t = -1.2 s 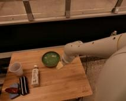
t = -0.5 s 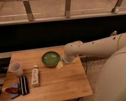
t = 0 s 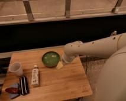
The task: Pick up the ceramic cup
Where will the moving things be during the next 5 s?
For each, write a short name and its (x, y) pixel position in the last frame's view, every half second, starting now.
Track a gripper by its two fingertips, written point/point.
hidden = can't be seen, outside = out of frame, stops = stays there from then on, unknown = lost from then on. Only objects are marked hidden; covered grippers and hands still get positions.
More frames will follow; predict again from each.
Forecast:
robot's right gripper: (58, 69)/(67, 62) (58, 69)/(67, 62) (58, 68)/(67, 62) (49, 64)/(56, 56) (37, 63)/(43, 54) (37, 63)/(43, 55) (37, 64)/(43, 56) (37, 63)/(44, 55) (34, 61)/(40, 53) (32, 60)/(38, 53) (26, 61)/(32, 53)

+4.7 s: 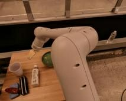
translucent white cup: (17, 69) (17, 69) (17, 69) (17, 69) (17, 69) (17, 69) (17, 69) (17, 69) (17, 69) (18, 68) (19, 67)
robot's right gripper: (30, 60)/(36, 52) (22, 62)/(27, 54) (19, 63)/(25, 55) (19, 63)/(24, 55) (17, 64)/(22, 56) (16, 66)/(21, 58) (16, 67)/(22, 60) (18, 68)/(25, 61) (18, 69)/(25, 64) (21, 67)/(22, 66) (23, 63)/(24, 63)

